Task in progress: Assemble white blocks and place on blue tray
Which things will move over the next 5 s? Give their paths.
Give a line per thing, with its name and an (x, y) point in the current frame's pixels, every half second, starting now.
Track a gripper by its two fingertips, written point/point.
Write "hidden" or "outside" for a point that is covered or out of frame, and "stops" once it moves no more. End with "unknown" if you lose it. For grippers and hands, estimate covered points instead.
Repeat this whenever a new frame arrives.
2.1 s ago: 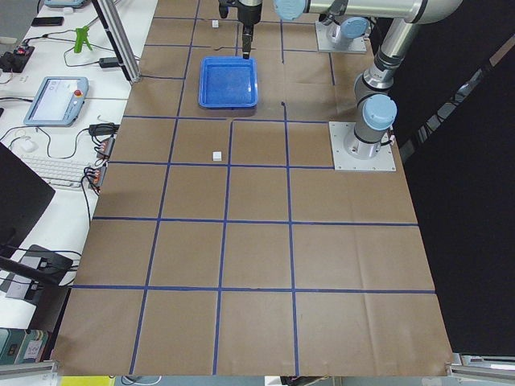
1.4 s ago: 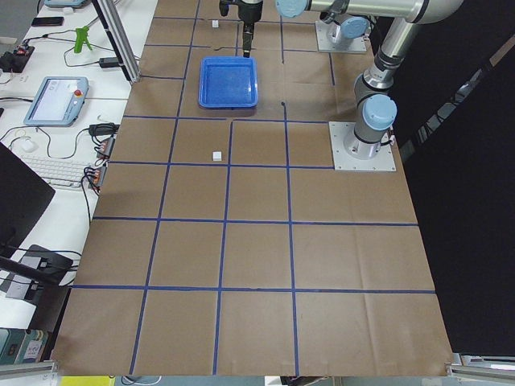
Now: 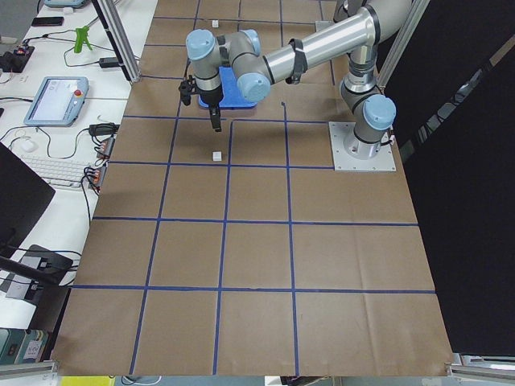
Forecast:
white block: (217, 156) (217, 156) (217, 156) (217, 156) (217, 156) (216, 129) (222, 103) (228, 90) (230, 88) stops
robot's left gripper: (215, 136)/(214, 118) (210, 154)/(209, 137) (212, 164)/(211, 147) (217, 165)/(216, 149) (216, 159)/(215, 153) (213, 135)/(215, 129) (216, 106)/(222, 103) (226, 90)/(233, 89) (231, 89)/(238, 89) (229, 84)/(237, 84) (225, 77)/(243, 76)
robot's right gripper: outside outside outside outside (227, 5)/(210, 4) (228, 19)/(213, 19) (227, 24)/(212, 24) (224, 24)/(211, 24) (222, 25)/(211, 24) (218, 25)/(212, 24) (216, 18)/(210, 18)

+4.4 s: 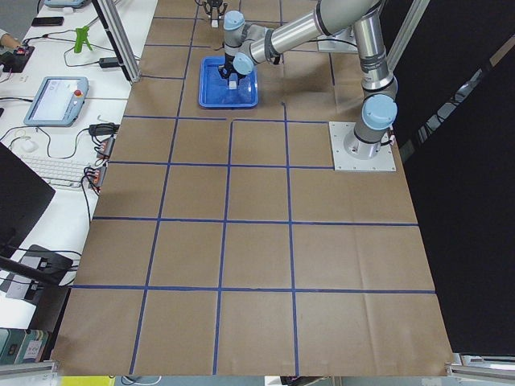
white block: (215, 24) (213, 19) (216, 27) (218, 34) (220, 42) (223, 55) (227, 72) (229, 75) (232, 79) stops
robot's left gripper: (230, 85)/(237, 84) (225, 78)/(243, 77) (234, 68)/(253, 64) (246, 68)/(265, 59) (249, 71)/(262, 58) (248, 67)/(254, 52) (249, 65)/(252, 50) stops
robot's right gripper: (218, 25)/(212, 24) (217, 19)/(210, 19) (218, 14)/(211, 14) (224, 25)/(217, 25) (225, 43)/(218, 42) (230, 62)/(223, 61) (231, 74)/(224, 73) (235, 78)/(228, 77) (237, 81)/(230, 80) stops

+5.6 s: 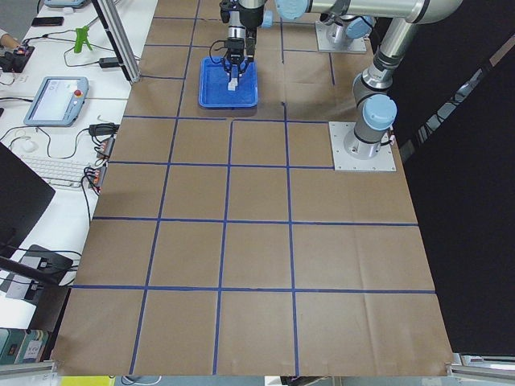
robot's right gripper: (238, 83)/(231, 82) (237, 83)/(231, 82) (237, 83)/(230, 82) (237, 83)/(230, 82) (237, 83)/(230, 82) (237, 83)/(229, 82) (239, 82)/(228, 81) (240, 79)/(223, 76) (236, 69)/(219, 65) (235, 51)/(220, 46) (235, 28)/(223, 21)

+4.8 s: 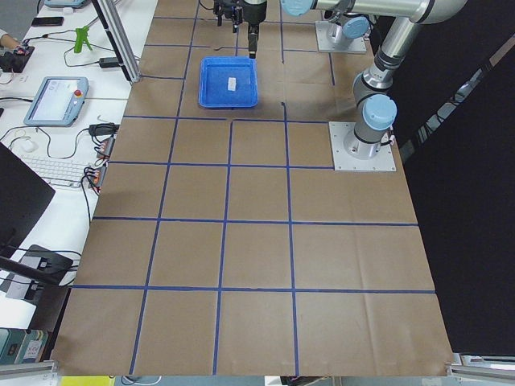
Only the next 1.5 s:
robot's right gripper: (234, 38)/(220, 32) (240, 13)/(232, 4) outside outside

